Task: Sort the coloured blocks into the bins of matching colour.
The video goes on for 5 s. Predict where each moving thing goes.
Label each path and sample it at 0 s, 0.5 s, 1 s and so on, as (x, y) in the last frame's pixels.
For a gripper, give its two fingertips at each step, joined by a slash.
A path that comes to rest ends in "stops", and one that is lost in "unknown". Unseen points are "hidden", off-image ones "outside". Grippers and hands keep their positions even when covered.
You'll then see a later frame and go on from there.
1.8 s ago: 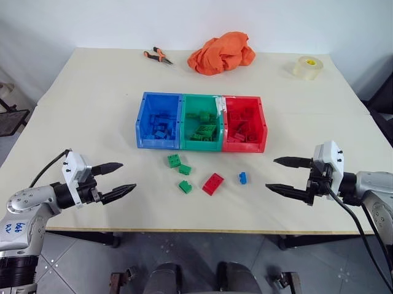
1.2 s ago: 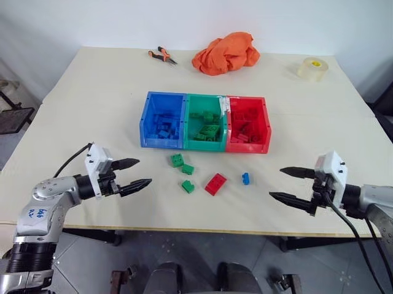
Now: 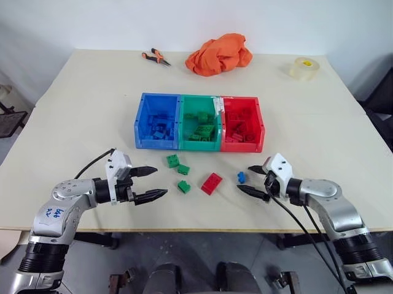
small blue block: (241, 178) (239, 168) (245, 169) (248, 170) (247, 170) (243, 162) (197, 132) (164, 128) (165, 147) (166, 151) (170, 150)
left gripper: (158, 170)/(168, 190) (157, 170)/(167, 190) (153, 170)/(164, 190) (151, 168)/(163, 189) (151, 167)/(163, 188) (150, 168)/(161, 188) (141, 160)/(154, 180) (138, 154)/(153, 174) (146, 151)/(160, 170) (135, 164)/(147, 184) (130, 170)/(140, 190)
right gripper: (247, 168)/(236, 186) (242, 173)/(241, 176) (252, 166)/(245, 178) (254, 164)/(241, 179) (249, 166)/(238, 176) (244, 159)/(237, 165) (200, 129)/(195, 136) (160, 113)/(152, 127) (175, 109)/(166, 127) (242, 161)/(236, 179) (257, 175)/(250, 191)

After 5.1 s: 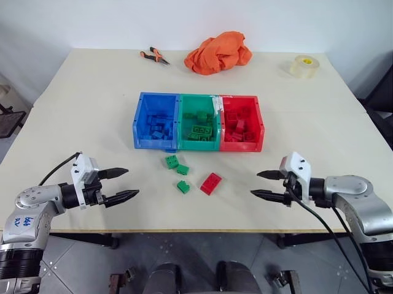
large red block: (211, 184) (211, 184) (209, 185) (207, 186) (206, 180) (236, 132) (237, 122) (239, 116) (239, 116) (244, 116) (245, 117)
joined blue, green and red bins: (198, 123) (200, 123) (197, 123) (195, 123) (196, 123) (195, 123) (198, 123) (201, 123) (202, 123) (207, 123) (208, 123)
left gripper: (129, 170)/(139, 190) (131, 170)/(142, 191) (134, 175)/(145, 198) (138, 177)/(148, 203) (143, 172)/(152, 199) (147, 168)/(156, 194) (151, 165)/(159, 190) (146, 165)/(155, 189) (151, 167)/(162, 190) (176, 171)/(195, 188) (185, 176)/(209, 192)
right gripper: (257, 175)/(250, 191) (233, 175)/(229, 193) (216, 174)/(219, 193) (203, 176)/(210, 193) (208, 172)/(210, 186) (247, 132)/(237, 145) (250, 134)/(239, 155) (263, 160)/(259, 186) (268, 169)/(264, 196) (262, 166)/(262, 195) (259, 166)/(261, 195)

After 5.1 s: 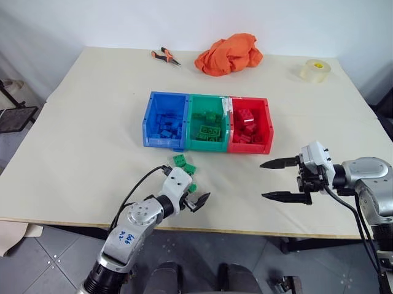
narrow green block: (191, 187) (193, 189) (199, 163) (213, 121) stops
narrow green block: (190, 169) (190, 168) hidden (190, 168) (190, 168) (190, 168) (189, 168) (190, 167) (192, 165) (193, 165) (198, 168)
left gripper: (187, 177)/(211, 193) (193, 183)/(208, 188) (203, 155)/(214, 161) (210, 119)/(222, 125) (189, 139)/(204, 150) (169, 159)/(186, 175) (176, 166)/(195, 184) (180, 165)/(202, 183) (181, 164)/(205, 183) (187, 159)/(212, 175) (194, 163)/(214, 174)
right gripper: (259, 167)/(261, 195) (261, 165)/(263, 194) (262, 163)/(262, 191) (266, 161)/(262, 188) (264, 160)/(262, 187) (263, 158)/(262, 186) (263, 158)/(262, 186) (266, 161)/(264, 189) (268, 163)/(266, 192) (273, 160)/(269, 186) (278, 155)/(271, 180)

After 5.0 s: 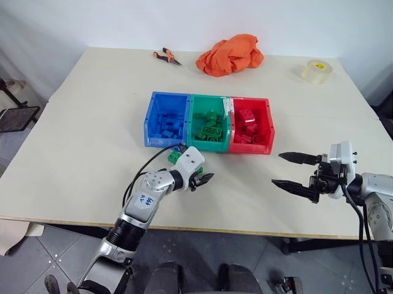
narrow green block: (198, 168) (198, 170) (208, 121) (198, 135) (198, 135) (199, 135) stops
square green block: (174, 157) (174, 157) (177, 157) hidden hidden hidden (174, 157) (185, 142) (196, 126) (209, 119) (211, 123)
left gripper: (194, 163)/(214, 174) (203, 165)/(211, 171) (211, 112)/(222, 116) (195, 137)/(218, 153) (184, 151)/(203, 169) (175, 152)/(194, 168) (169, 152)/(187, 166) (181, 136)/(198, 148) (193, 120)/(208, 129) (190, 122)/(204, 131) (155, 149)/(171, 163)
right gripper: (278, 155)/(271, 180) (279, 156)/(271, 181) (279, 157)/(271, 182) (278, 155)/(270, 181) (275, 154)/(268, 180) (273, 154)/(267, 179) (271, 153)/(266, 178) (272, 154)/(266, 178) (272, 154)/(266, 179) (272, 155)/(266, 180) (271, 152)/(265, 177)

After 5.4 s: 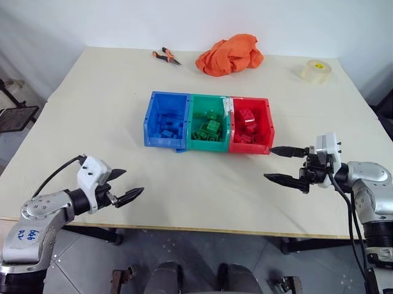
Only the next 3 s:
small blue block: (181, 150) (179, 150) (180, 149) (184, 150) (185, 150) (178, 132) (170, 115)
left gripper: (127, 171)/(144, 188) (154, 160)/(171, 175) (168, 149)/(189, 163) (177, 146)/(198, 159) (183, 145)/(199, 153) (176, 124)/(191, 130) (169, 103)/(183, 107)
right gripper: (269, 149)/(263, 175) (267, 153)/(263, 178) (270, 154)/(266, 179) (272, 155)/(267, 180) (273, 156)/(268, 181) stops

